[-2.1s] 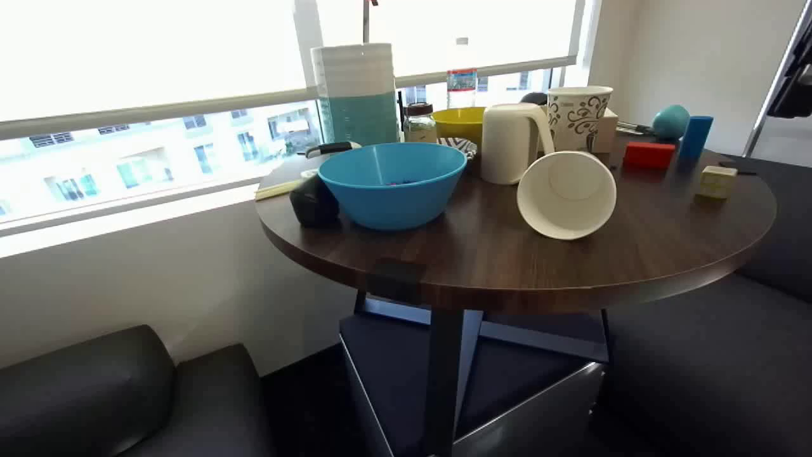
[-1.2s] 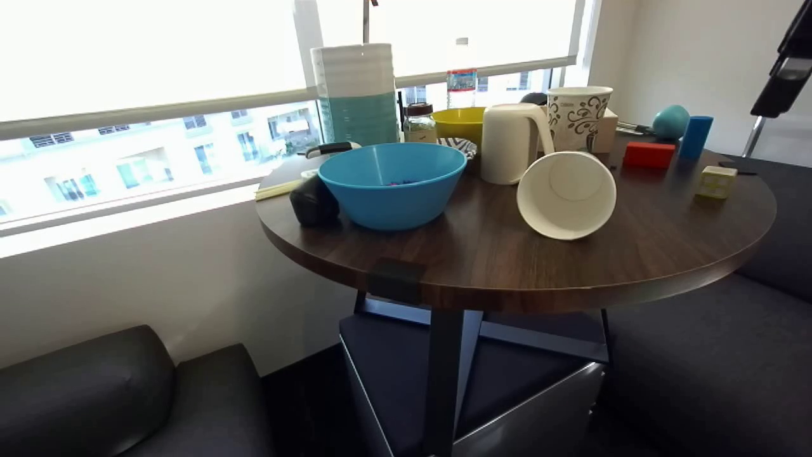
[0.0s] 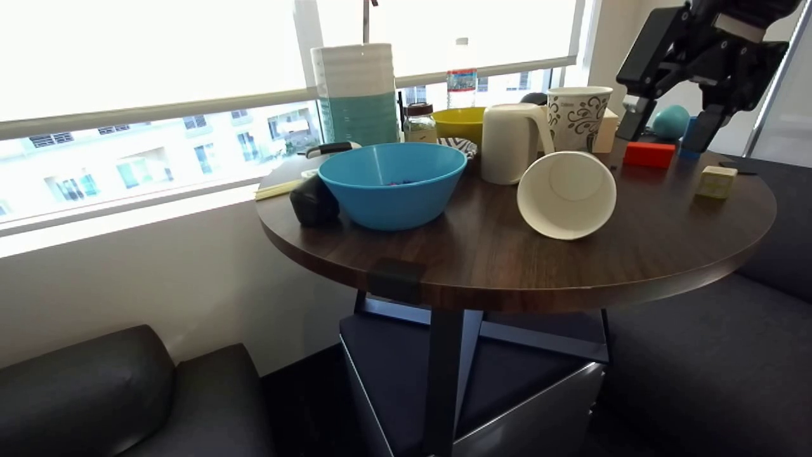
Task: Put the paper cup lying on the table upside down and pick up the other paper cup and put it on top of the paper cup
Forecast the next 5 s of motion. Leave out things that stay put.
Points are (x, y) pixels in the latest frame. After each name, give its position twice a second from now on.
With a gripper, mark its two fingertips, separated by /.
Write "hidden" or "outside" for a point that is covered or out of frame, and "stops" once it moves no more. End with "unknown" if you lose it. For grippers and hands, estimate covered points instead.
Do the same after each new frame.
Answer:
patterned paper cup: (568, 192) (568, 192) (567, 192) (560, 188) (582, 187) (603, 185) (601, 172) (581, 142) (542, 133) (516, 128) (537, 133)
gripper: (689, 150)/(628, 141) (650, 149)/(587, 132) (648, 174)/(574, 155) (628, 171)/(556, 144) (626, 183)/(556, 157) (617, 195)/(559, 174) (608, 177)/(561, 164) (576, 129)/(530, 115) (524, 80)/(484, 60) (489, 116)/(456, 100) (509, 119)/(483, 108)

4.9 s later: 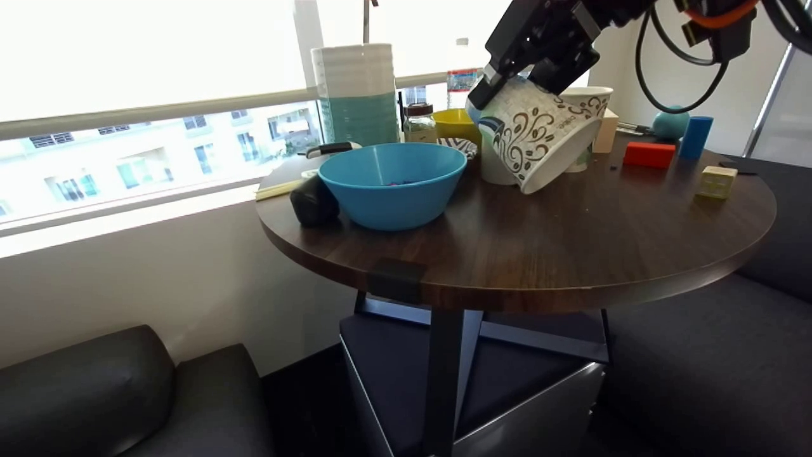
patterned paper cup: (534, 132) (545, 136) (538, 133) (540, 143) (549, 160) (559, 178) stops
gripper: (503, 117)/(475, 104) (513, 123)/(488, 113) (502, 119)/(484, 112) (486, 125)/(476, 119) (470, 121)/(459, 115) (476, 123)/(463, 115) (479, 110)/(468, 102) (519, 42)/(515, 19) outside (637, 35)/(589, 37) (648, 70)/(592, 74)

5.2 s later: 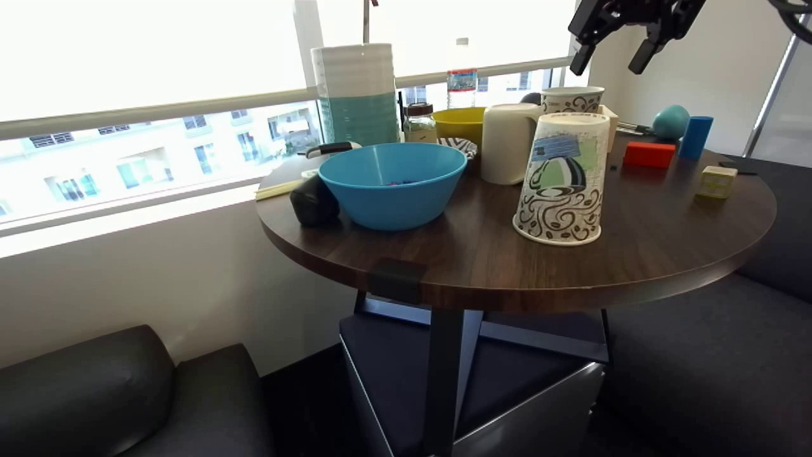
patterned paper cup: (570, 128) (570, 128) (572, 126) (574, 121) (577, 57) (570, 13) (583, 18) (606, 41) (600, 47) (594, 50) (591, 52)
gripper: (631, 70)/(577, 72) (626, 92)/(573, 94) (608, 108)/(584, 109) (596, 98)/(594, 98) (605, 30)/(603, 30) outside outside outside (614, 0)/outside (607, 4)/(606, 4) (604, 7)/(603, 7)

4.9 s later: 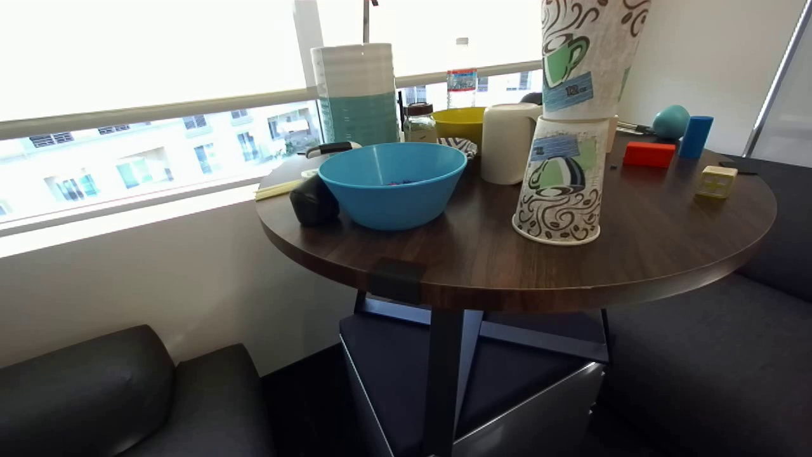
patterned paper cup: (591, 52) (587, 54) (581, 56) (577, 57) (574, 57) (572, 56) stops
gripper: (604, 7)/(603, 7) (600, 7)/(599, 6) (594, 7)/(593, 6) (592, 6)/(590, 6) outside (588, 3)/(587, 3) (586, 9)/(582, 7) (591, 11)/(577, 6) (605, 4)/outside outside outside

